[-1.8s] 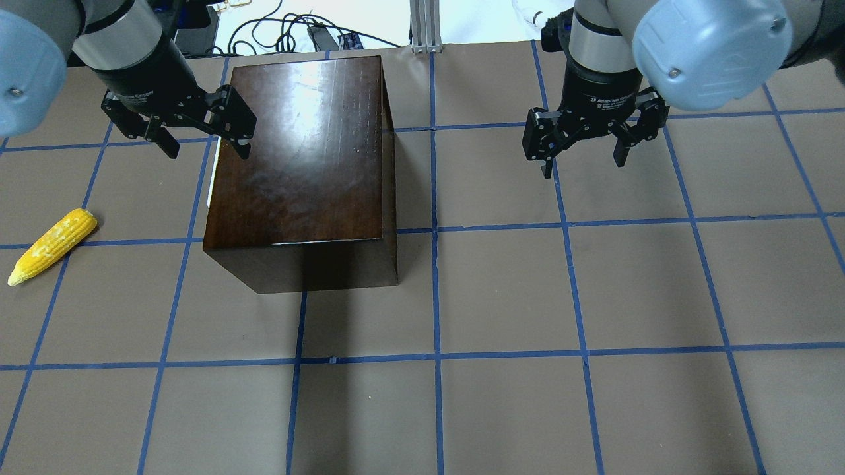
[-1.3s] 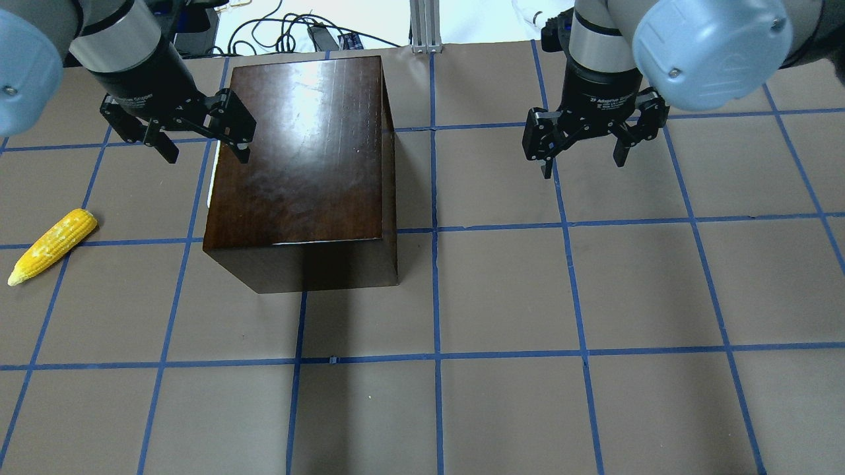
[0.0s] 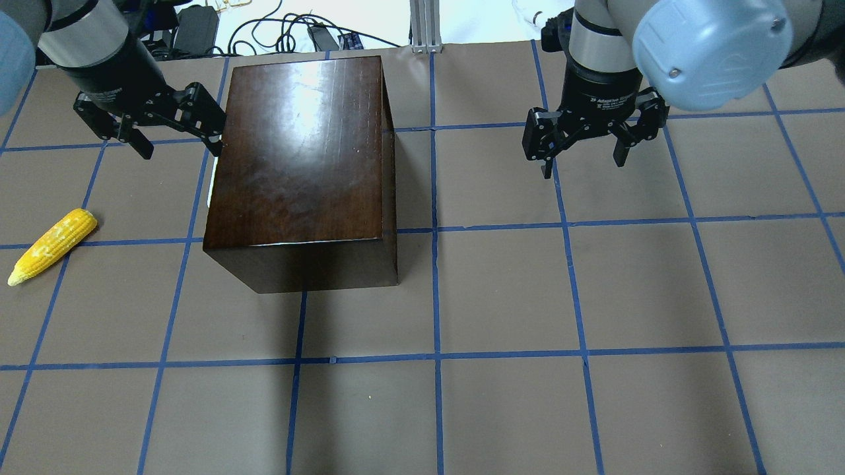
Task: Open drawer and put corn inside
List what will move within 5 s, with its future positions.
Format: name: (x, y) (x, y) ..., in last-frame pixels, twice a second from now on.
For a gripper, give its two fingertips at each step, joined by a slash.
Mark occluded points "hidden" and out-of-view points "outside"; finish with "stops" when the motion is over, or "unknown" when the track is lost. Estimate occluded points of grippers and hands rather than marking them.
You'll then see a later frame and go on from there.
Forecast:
wooden drawer with handle: (281, 173) (281, 173) (281, 173) (281, 173) (281, 173) (281, 173) (281, 173) (280, 173) (279, 173) (272, 173) (257, 174)
robot's left gripper: (154, 153)/(217, 151) (94, 141)/(155, 138) (84, 135)/(136, 134) (134, 142)/(176, 135) (167, 162)/(205, 152) (188, 174)/(222, 162) (195, 183)/(229, 170) (197, 186)/(231, 174) (194, 184)/(227, 172) (183, 185)/(217, 173) (166, 184)/(202, 173)

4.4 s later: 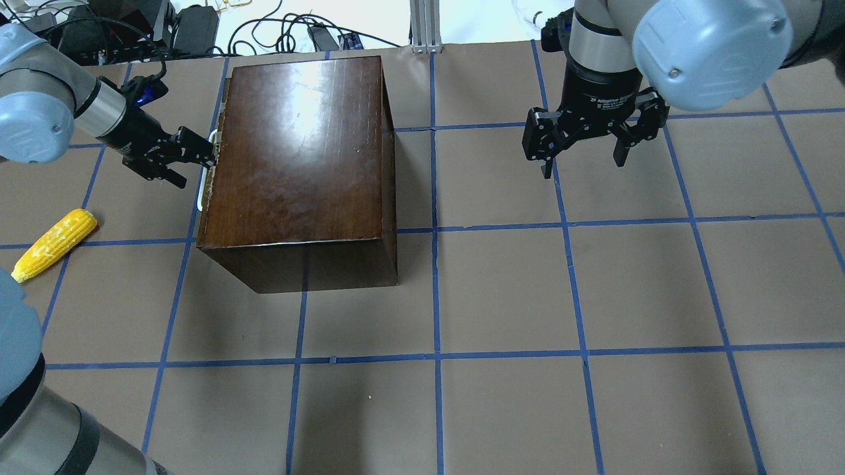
wooden drawer with handle: (276, 173) (261, 174) (249, 174) (237, 175) (227, 175) (220, 176) stops
robot's left gripper: (187, 184)/(221, 172) (170, 186)/(205, 174) (158, 183)/(194, 171) (147, 185)/(183, 172) (133, 186)/(169, 173) (126, 188)/(163, 175) (102, 175)/(142, 162) (35, 159)/(79, 156) (4, 176)/(39, 191) (21, 203)/(46, 229) (40, 224)/(59, 251)

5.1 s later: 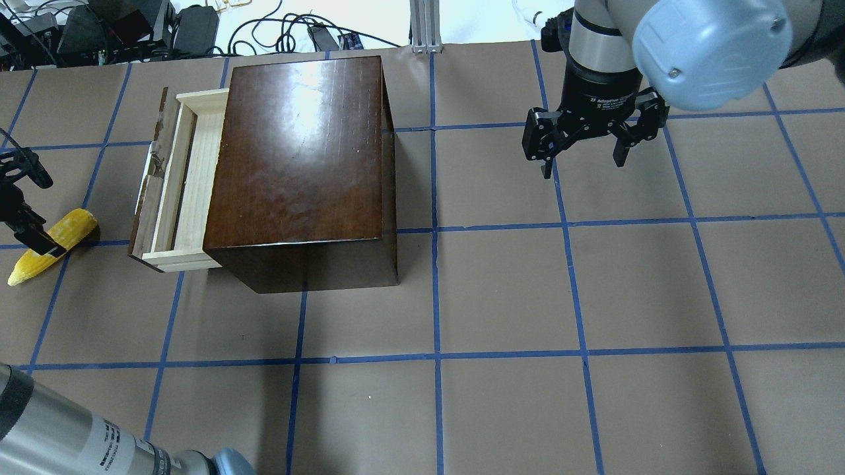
yellow corn cob: (53, 245) (53, 245) (51, 243) (21, 211) (35, 168) (62, 135) (123, 145) (175, 153) (195, 157) (199, 161) (199, 170)
robot's left gripper: (41, 225)/(60, 252) (49, 232)/(67, 258) (53, 238)/(63, 250) (22, 209)/(35, 219) (11, 157)/(25, 161) (64, 128)/(78, 128) (144, 134)/(158, 132) (174, 153)/(186, 151) (195, 157)/(206, 154) (185, 153)/(217, 145) (149, 136)/(196, 127)

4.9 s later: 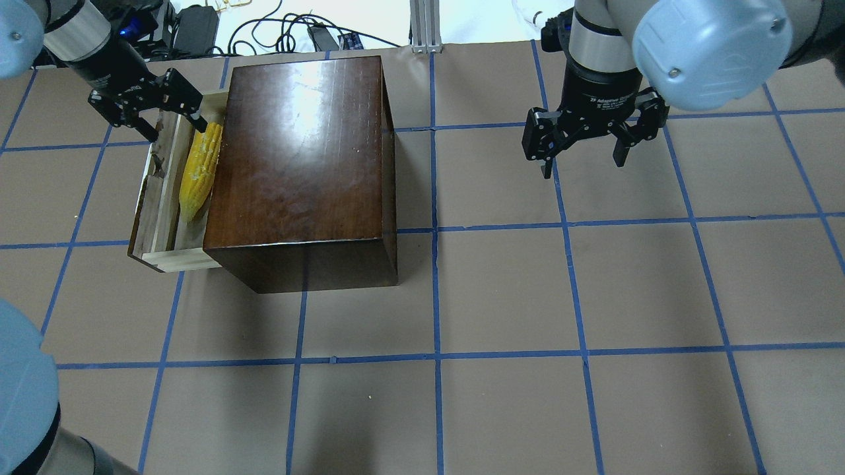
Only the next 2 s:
robot's left gripper: (159, 139)/(204, 130) (138, 116)/(194, 110) (183, 118)/(245, 110) (207, 146)/(270, 142) (208, 158)/(272, 155)

